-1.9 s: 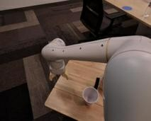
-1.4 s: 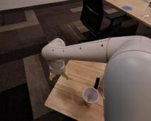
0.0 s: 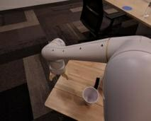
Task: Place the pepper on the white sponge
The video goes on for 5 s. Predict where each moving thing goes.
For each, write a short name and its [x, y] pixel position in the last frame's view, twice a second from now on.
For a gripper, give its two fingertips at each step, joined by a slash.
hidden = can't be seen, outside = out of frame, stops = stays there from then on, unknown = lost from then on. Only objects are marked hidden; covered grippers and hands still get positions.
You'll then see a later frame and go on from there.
robot's right gripper: [53, 80]/[68, 79] [53, 80]/[68, 79] [53, 80]/[68, 79] [53, 80]/[68, 79] [55, 77]/[69, 76] [69, 69]/[85, 71] [90, 73]/[106, 79] [92, 74]/[108, 80] [110, 80]/[126, 90] [120, 96]/[139, 107] [116, 98]/[133, 109]

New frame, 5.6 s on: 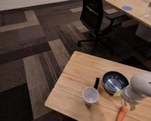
orange carrot-shaped pepper: [122, 114] [122, 114] [122, 114] [121, 114] [120, 115] [138, 109] [141, 107] [150, 97] [146, 93] [144, 92] [144, 90]
robot's right gripper: [114, 97]/[131, 107] [113, 100]/[129, 110] [114, 104]/[130, 112] [112, 108]/[128, 113] [120, 109]/[121, 110] [138, 104]/[140, 104] [142, 102]/[143, 103] [150, 93]/outside [145, 89]/[147, 89] [142, 89]/[143, 89] [142, 87]/[144, 88]

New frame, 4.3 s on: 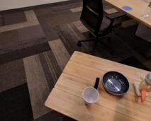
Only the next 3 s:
orange carrot-shaped pepper: [144, 93] [144, 91] [144, 89] [144, 89] [144, 90] [143, 90] [143, 90]
robot's right gripper: [143, 89]/[144, 89] [142, 89]/[143, 89] [142, 84]/[144, 84] [143, 84]/[144, 85] [142, 86]/[143, 86] [136, 86]/[148, 88] [133, 85]/outside

